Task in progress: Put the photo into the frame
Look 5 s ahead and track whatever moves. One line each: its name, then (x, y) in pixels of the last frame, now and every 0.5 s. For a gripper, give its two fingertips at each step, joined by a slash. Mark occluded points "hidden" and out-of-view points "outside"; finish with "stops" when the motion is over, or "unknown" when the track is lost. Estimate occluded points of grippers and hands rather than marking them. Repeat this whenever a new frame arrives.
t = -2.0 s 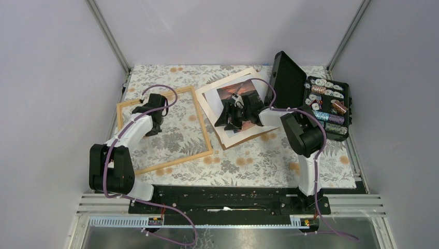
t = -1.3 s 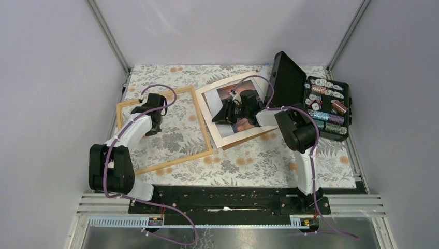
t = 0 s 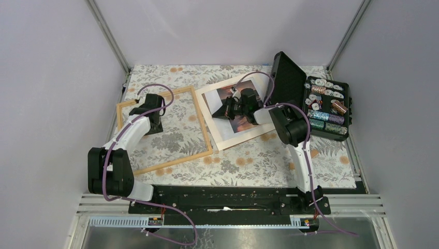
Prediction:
robot's left gripper: (137, 136)/(152, 132) (130, 130)/(147, 119) (143, 122)/(153, 109) (141, 112)/(151, 100) (141, 113)/(149, 101) (136, 115)/(142, 102) (132, 117)/(139, 103) (136, 107)/(144, 94) (139, 110)/(143, 98) (141, 117)/(143, 106) (145, 121)/(146, 114)

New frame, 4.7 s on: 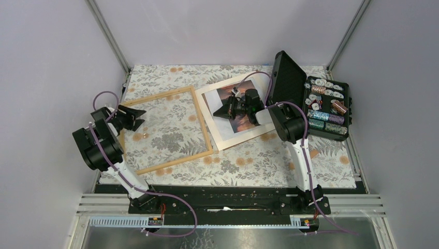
robot's left gripper: (144, 119)/(145, 111) (143, 116)/(144, 112) (136, 126)/(137, 120) (133, 129)/(134, 122) (133, 128)/(134, 121) (131, 130)/(132, 123) (130, 131)/(132, 125) stops
robot's right gripper: (213, 114)/(213, 114) (212, 114)/(212, 114) (206, 119)/(206, 119) (203, 122)/(203, 122) (202, 119)/(202, 119) (193, 117)/(193, 117) (194, 124)/(194, 124) (194, 124)/(194, 124) (196, 125)/(196, 125) (202, 122)/(202, 122) (201, 120)/(201, 120)

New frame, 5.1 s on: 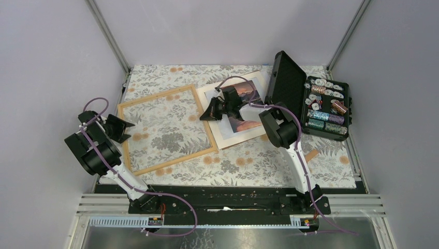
robot's left gripper: (129, 135)/(132, 125) (126, 138)/(129, 127) (125, 139)/(129, 127) (125, 139)/(129, 128) (125, 140)/(129, 129) (124, 145)/(130, 130) (122, 146)/(126, 130) (119, 148)/(124, 130) (112, 148)/(119, 130) (106, 134)/(114, 116) (109, 135)/(117, 118)

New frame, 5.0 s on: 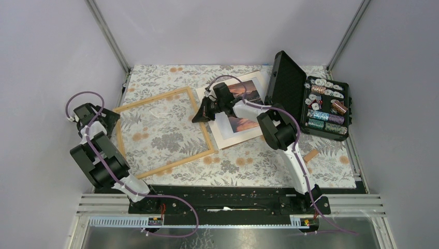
wooden picture frame: (161, 131) (161, 131) (161, 131) (167, 131) (170, 131) stops
robot's left gripper: (110, 136)/(117, 119) (116, 137)/(122, 121) (117, 137)/(123, 120) (119, 133)/(126, 116) (128, 121)/(137, 106) (123, 124)/(130, 107) (117, 134)/(122, 116) (122, 135)/(127, 118) (124, 135)/(129, 119) stops
robot's right gripper: (193, 121)/(193, 121) (193, 123)/(193, 123) (195, 124)/(198, 125) (200, 122)/(210, 122) (212, 121)/(220, 121) (209, 118)/(214, 118) (208, 119)/(214, 119) (208, 118)/(212, 118) (206, 118)/(209, 119) (201, 122)/(204, 123) (193, 100)/(201, 100)

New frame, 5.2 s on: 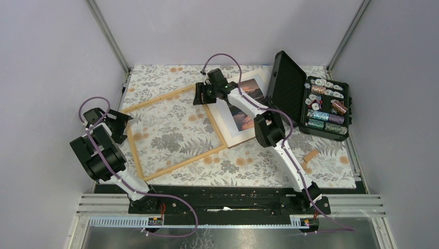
robot's left gripper: (127, 135)/(132, 118) (128, 134)/(133, 118) (124, 124)/(133, 108) (174, 90)/(186, 79) (193, 89)/(201, 79) (196, 88)/(203, 77) (196, 91)/(203, 80) (196, 92)/(203, 81) (191, 77)/(200, 67) (199, 129)/(210, 122) (220, 141)/(231, 135)
robot's right gripper: (194, 104)/(202, 103) (192, 101)/(200, 100) (193, 97)/(204, 96) (208, 92)/(214, 92) (209, 103)/(211, 103) (207, 104)/(210, 104) (208, 104)/(210, 104) (207, 104)/(210, 104) (209, 103)/(219, 102) (227, 131)/(231, 131) (228, 138)/(230, 138)

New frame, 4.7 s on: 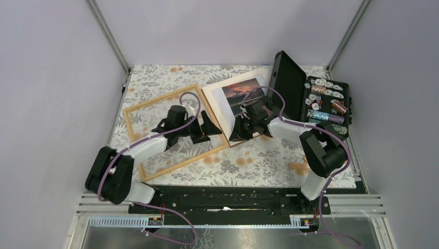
robot's left gripper: (210, 138)/(221, 131) (223, 139)/(234, 132) (222, 140)/(233, 134) (213, 136)/(227, 132) (207, 150)/(221, 146) (209, 149)/(223, 145) (209, 148)/(223, 144) (207, 147)/(221, 142) (208, 146)/(220, 139) (194, 130)/(209, 125) (189, 131)/(205, 127)
robot's right gripper: (230, 139)/(233, 139) (228, 140)/(229, 140) (227, 141)/(228, 142) (226, 141)/(227, 141) (224, 141)/(226, 141) (224, 141)/(225, 141) (224, 141)/(225, 141) (224, 142)/(225, 142) (224, 142)/(225, 142) (221, 142)/(224, 142) (208, 146)/(215, 146)

